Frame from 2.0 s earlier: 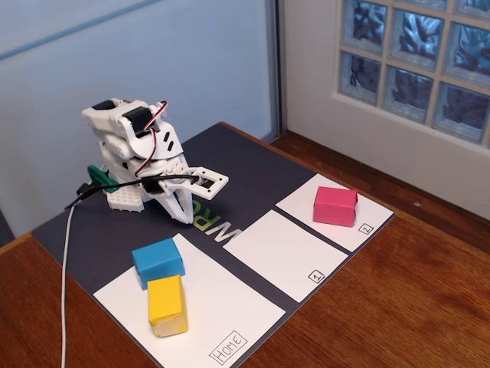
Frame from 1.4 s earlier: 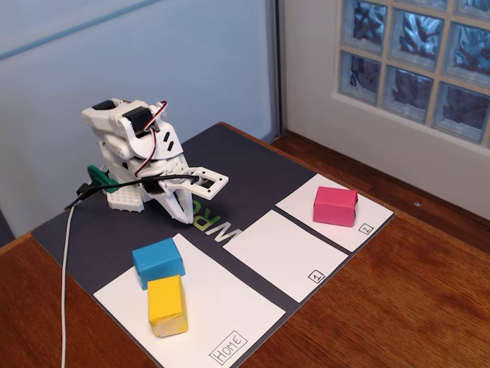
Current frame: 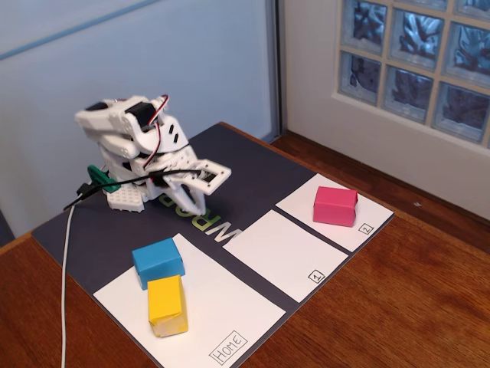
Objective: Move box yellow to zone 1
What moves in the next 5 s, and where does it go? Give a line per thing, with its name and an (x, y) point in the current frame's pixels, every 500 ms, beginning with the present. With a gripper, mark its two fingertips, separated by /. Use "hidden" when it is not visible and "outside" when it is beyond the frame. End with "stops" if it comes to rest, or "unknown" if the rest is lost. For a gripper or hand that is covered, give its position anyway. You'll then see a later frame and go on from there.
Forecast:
gripper: (203, 215)/(203, 215) (213, 202)/(213, 202) (188, 221)/(188, 221) (168, 242)/(168, 242) (167, 264)/(167, 264) (169, 280)/(169, 280) (170, 286)/(139, 295) (178, 288)/(134, 300) (181, 295)/(140, 305) (183, 302)/(142, 313) (184, 307)/(152, 316)

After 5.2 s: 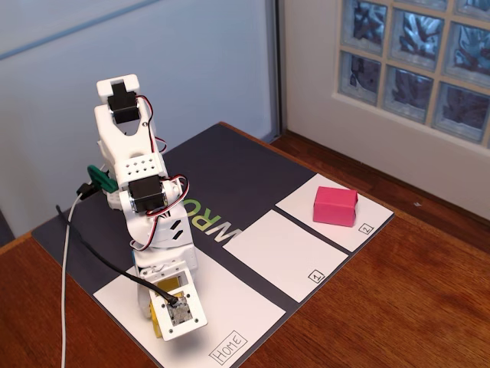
yellow box: (168, 307) (175, 284) (196, 214) (214, 203) (232, 207) (256, 219) (261, 233) (263, 234) stops
gripper: (184, 307)/(157, 315) (189, 278)/(164, 288) (209, 208)/(188, 221) (215, 190)/(198, 203) (247, 208)/(230, 221) (273, 219)/(255, 231) (276, 229)/(258, 240) (285, 232)/(268, 243) (279, 230)/(258, 244) (281, 226)/(252, 246) (288, 211)/(259, 233)

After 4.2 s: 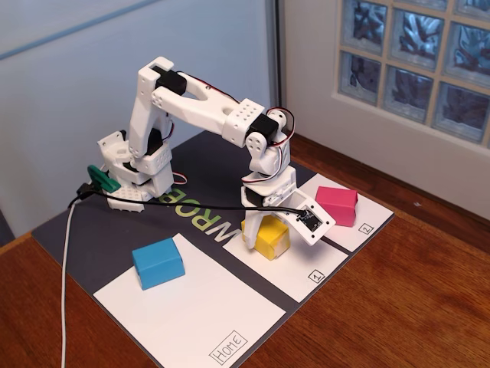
gripper: (279, 230)/(253, 247) (284, 221)/(255, 242) (290, 202)/(264, 224) (275, 195)/(268, 201) (221, 193)/(221, 193) (201, 193)/(201, 193) (182, 204)/(182, 204) (179, 216)/(179, 216) stops

